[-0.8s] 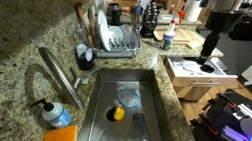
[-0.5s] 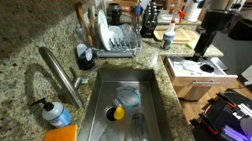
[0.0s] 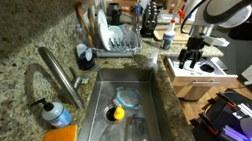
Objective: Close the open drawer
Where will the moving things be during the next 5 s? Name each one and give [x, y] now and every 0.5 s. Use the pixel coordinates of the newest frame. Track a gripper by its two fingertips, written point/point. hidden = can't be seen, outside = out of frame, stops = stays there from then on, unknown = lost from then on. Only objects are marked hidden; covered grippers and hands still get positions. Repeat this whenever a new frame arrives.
wooden drawer with metal handle: [199, 72] [199, 72] [197, 70] [195, 69] [193, 67] [192, 65] [190, 64] [188, 62] [188, 62] stops
black robot gripper: [181, 68]/[191, 68] [181, 77]/[194, 80] [182, 76]/[194, 79] [182, 75]/[194, 78] [183, 74]/[193, 77] [182, 71]/[192, 73] [181, 67]/[191, 70] [179, 64]/[190, 67] [177, 63]/[188, 66] [175, 63]/[185, 65] [172, 62]/[183, 64]

